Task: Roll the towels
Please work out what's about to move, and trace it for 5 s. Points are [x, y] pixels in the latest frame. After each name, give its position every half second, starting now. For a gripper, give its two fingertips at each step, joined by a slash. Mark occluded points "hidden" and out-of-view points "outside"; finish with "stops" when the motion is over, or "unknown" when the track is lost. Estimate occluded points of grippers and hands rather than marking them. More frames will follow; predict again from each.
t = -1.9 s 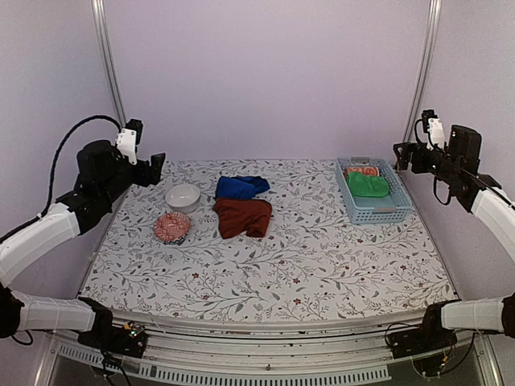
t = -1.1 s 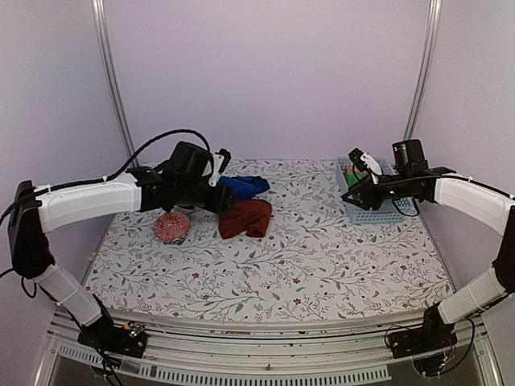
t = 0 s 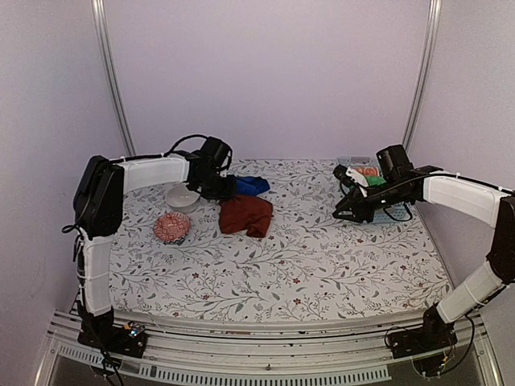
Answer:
dark red towel: [245, 215] [294, 179] [284, 285] [284, 285] [284, 285] [284, 284] [283, 281] [290, 180] [279, 239] [272, 250] [260, 253]
robot's left gripper: [230, 196]/[231, 196] [283, 175]/[284, 175] [243, 258]/[250, 265] [244, 241]/[253, 244] [256, 239]/[264, 240] [262, 248]/[268, 248] [265, 243]/[266, 243] [213, 117]/[213, 117] [207, 230]/[207, 230] [190, 227]/[190, 227] [166, 221]/[166, 221]
robot's right gripper: [334, 216]/[336, 209] [353, 185]/[355, 182] [333, 217]/[335, 212] [327, 274]/[325, 261] [321, 284]/[318, 270] [318, 292]/[316, 280] [315, 289]/[315, 288] [343, 173]/[343, 172] [352, 269]/[350, 258] [358, 240]/[361, 233] [359, 228]/[363, 221]

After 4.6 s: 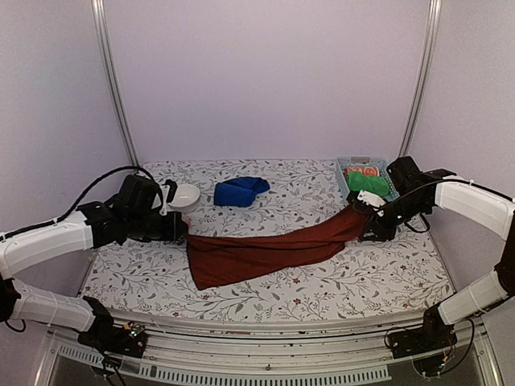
dark red towel: [271, 250] [259, 253] [246, 256] [234, 259] [233, 259] [244, 252] [258, 263] [255, 280] stops
robot's left gripper: [186, 227]/[186, 227] [162, 223]/[163, 223] [161, 228]/[162, 228] [182, 226]/[182, 226] [183, 226]/[183, 226] [170, 212]/[170, 212] [143, 198]/[143, 198] [186, 200]/[186, 200] [202, 209]/[202, 209] [200, 212]/[200, 212] [200, 216]/[200, 216]
robot's right gripper: [360, 238]/[363, 231] [359, 228]/[362, 221] [340, 242]/[341, 235] [328, 250]/[330, 238] [322, 235]/[324, 225] [331, 224]/[331, 223] [366, 237]/[366, 236] [361, 243]/[362, 241] [367, 240]/[368, 235] [372, 281]/[373, 270] [371, 277]/[372, 268]

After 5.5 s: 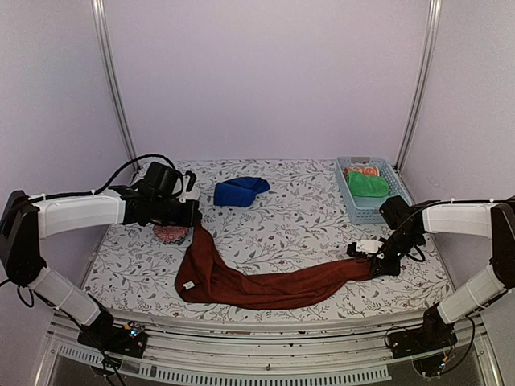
dark red towel: [256, 281] [256, 281] [275, 255] [272, 195] [271, 232] [279, 298] [278, 287] stops
red patterned bowl: [172, 228] [172, 228] [172, 228] [172, 228] hidden [172, 228] [172, 228] [172, 228] [172, 228] [167, 228] [153, 228]
light blue plastic basket: [373, 191] [373, 191] [373, 191] [373, 191] [373, 191] [373, 191] [372, 190] [372, 190] [372, 190] [372, 190] [366, 181]
robot's left gripper: [200, 217]/[200, 217] [199, 217]/[200, 217] [171, 185]/[171, 185] [133, 161]/[133, 161] [97, 178]/[97, 178] [168, 225]/[168, 225] [170, 207]/[181, 207] [173, 215]/[174, 214] [210, 215]/[210, 215] [193, 223]/[193, 223] [165, 222]/[165, 222]
robot's right gripper: [370, 276]/[371, 273] [370, 268]/[370, 267] [388, 206]/[388, 206] [417, 168]/[418, 167] [447, 184]/[448, 183] [400, 246]/[401, 245] [386, 217]/[391, 212] [388, 224]/[392, 220] [380, 235]/[383, 231] [380, 227]/[383, 223] [374, 209]/[377, 206]

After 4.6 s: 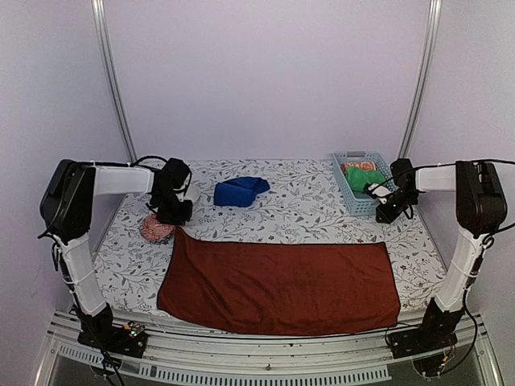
dark red towel: [278, 286] [278, 286] [278, 286] [280, 280] [284, 271] stops
red patterned bowl: [158, 228] [151, 228] [144, 228] [141, 228] [141, 228] hidden hidden [141, 228] stops
light blue plastic basket: [368, 184] [366, 180] [364, 176] stops
green rolled towel: [365, 179] [363, 176] [361, 172] stops
robot's left gripper: [182, 224]/[182, 224] [168, 216]/[169, 216] [198, 229]/[199, 230] [195, 235]/[198, 236] [190, 237]/[193, 237] [187, 288]/[188, 288] [180, 291]/[180, 291] [172, 249]/[182, 250] [181, 238]/[195, 238] [184, 235]/[198, 235] [181, 230]/[196, 229]
robot's right gripper: [378, 220]/[381, 217] [374, 213]/[379, 209] [375, 240]/[378, 237] [376, 236]/[378, 234] [376, 228]/[382, 223] [391, 278]/[395, 273] [399, 286]/[402, 280] [396, 233]/[401, 227] [385, 220]/[391, 217] [382, 224]/[386, 223] [386, 219]/[387, 219]

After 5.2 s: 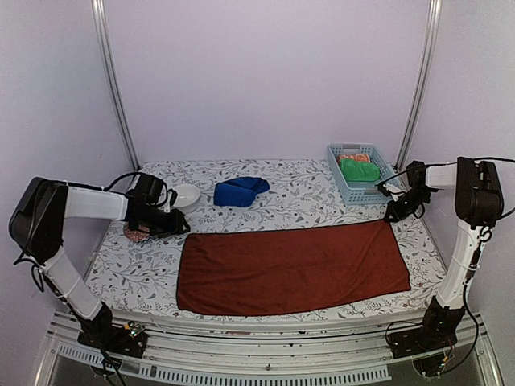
dark red towel: [290, 269] [290, 269] [290, 269] [290, 259] [290, 256] [290, 263] [291, 269] [291, 273] stops
robot's left gripper: [179, 232]/[190, 230] [187, 234]/[194, 232] [189, 234]/[192, 233] [186, 221]/[186, 220] [185, 211]/[185, 211] [182, 221]/[182, 220] [177, 243]/[177, 243] [176, 262]/[176, 262] [175, 273]/[175, 273] [172, 276]/[175, 275] [162, 256]/[173, 253]
robot's right gripper: [386, 220]/[387, 219] [386, 219]/[387, 219] [386, 219]/[387, 219] [387, 215]/[388, 215] [390, 204]/[391, 204] [401, 211]/[402, 211] [402, 231]/[403, 230] [411, 244]/[411, 244] [415, 252]/[415, 251] [410, 270]/[411, 268] [412, 267]/[416, 259]

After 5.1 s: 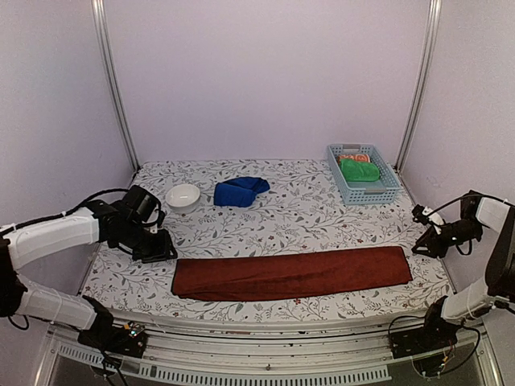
dark red towel: [291, 275] [291, 275] [291, 275] [291, 275] [291, 274] [288, 270] [289, 271] [289, 271] [290, 270] [284, 264] [274, 254]
robot's left gripper: [166, 258]/[177, 256] [168, 254]/[183, 251] [178, 257]/[186, 256] [179, 257]/[188, 255] [183, 259]/[186, 259] [181, 240]/[184, 240] [172, 254]/[183, 252] [179, 254]/[185, 253] [183, 248]/[189, 247] [183, 246]/[184, 246] [162, 212]/[163, 212]
robot's right gripper: [414, 250]/[417, 244] [401, 241]/[407, 239] [396, 245]/[400, 243] [396, 246]/[400, 244] [399, 244]/[400, 244] [400, 235]/[402, 234] [396, 247]/[401, 245] [396, 248]/[399, 247] [397, 247]/[398, 246] [398, 239]/[399, 238] [409, 204]/[410, 203]

